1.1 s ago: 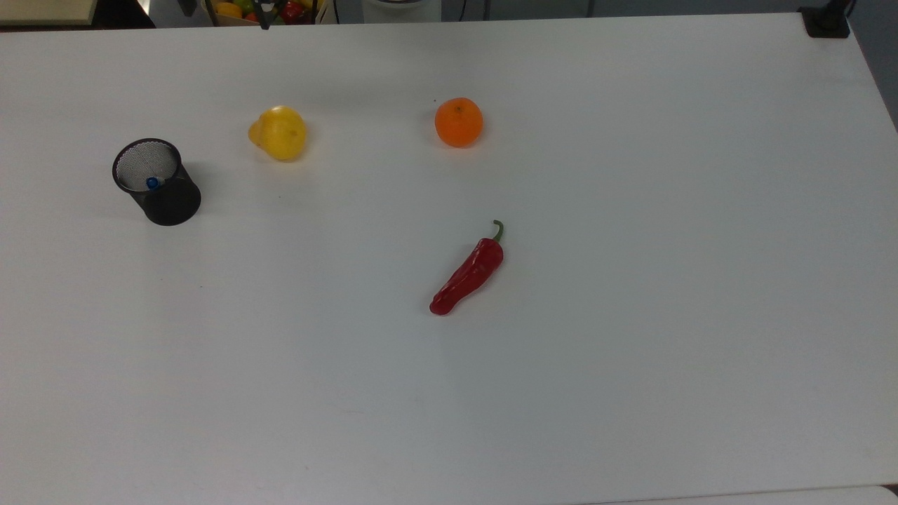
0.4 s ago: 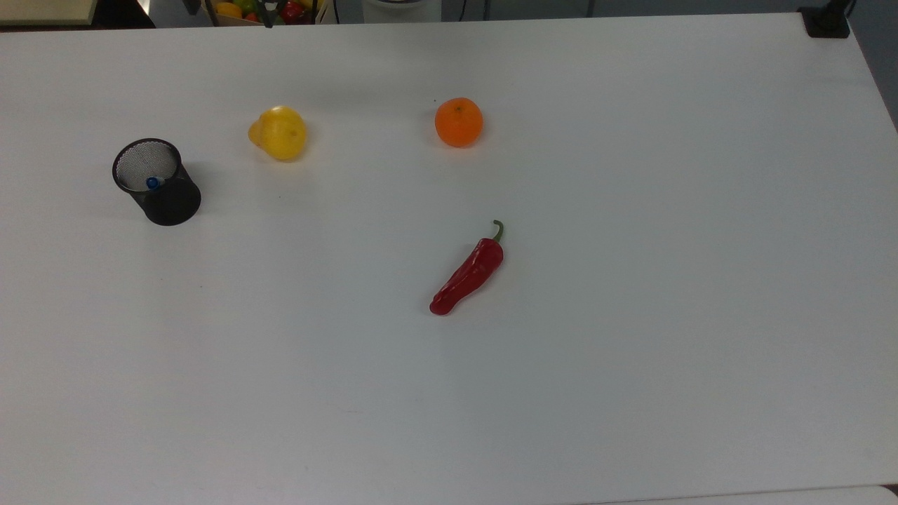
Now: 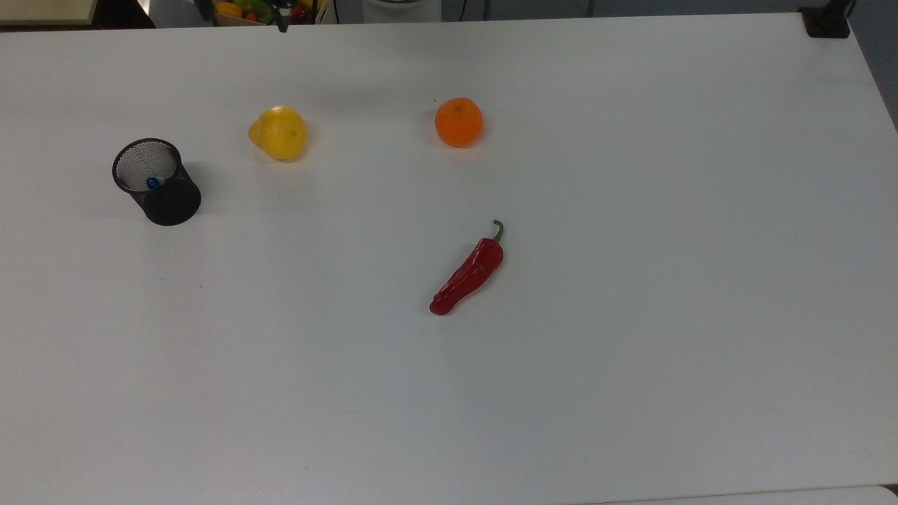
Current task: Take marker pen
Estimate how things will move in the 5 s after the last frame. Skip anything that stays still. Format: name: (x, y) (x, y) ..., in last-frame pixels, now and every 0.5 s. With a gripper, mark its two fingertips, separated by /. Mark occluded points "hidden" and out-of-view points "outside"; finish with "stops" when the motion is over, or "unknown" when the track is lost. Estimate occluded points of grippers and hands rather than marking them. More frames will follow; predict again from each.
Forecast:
white marker pen with blue cap: (163, 194) (163, 194) (163, 194) (163, 194) (163, 194) (163, 194) (162, 193) (159, 190) (129, 169) (133, 141) (228, 127)
gripper: (212, 16)/(282, 27) (242, 75)/(310, 83) (199, 94)/(268, 105) (104, 94)/(171, 100) (122, 154)/(167, 158) (130, 179)/(166, 181) (142, 185)/(165, 186) (146, 186)/(159, 187) (105, 167)/(119, 168) (87, 123)/(100, 125) (191, 119)/(201, 121)

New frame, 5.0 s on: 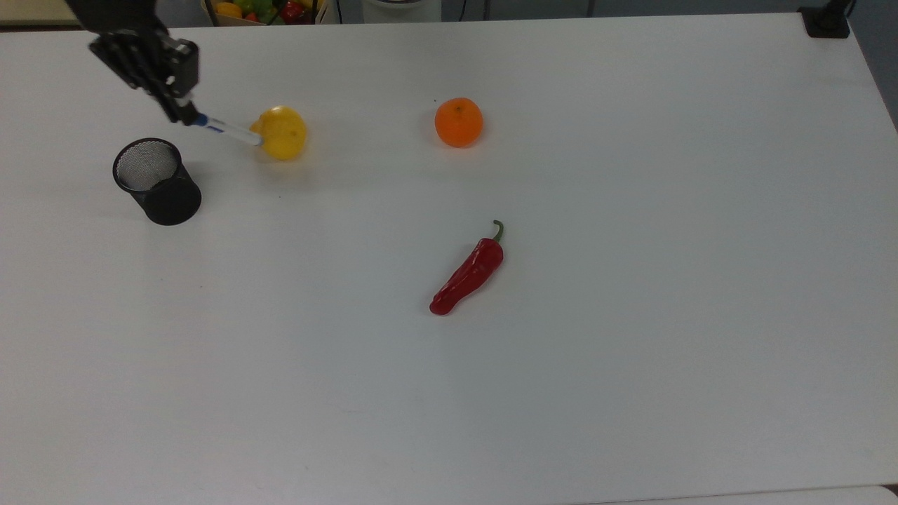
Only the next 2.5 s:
white marker pen with blue cap: (223, 128) (319, 111) hidden hidden (391, 133) (383, 133)
gripper: (185, 118)/(195, 121) (300, 124)/(311, 125) (356, 150)/(366, 151) (362, 160)/(386, 160) (322, 153)/(383, 155) (260, 79)/(329, 88)

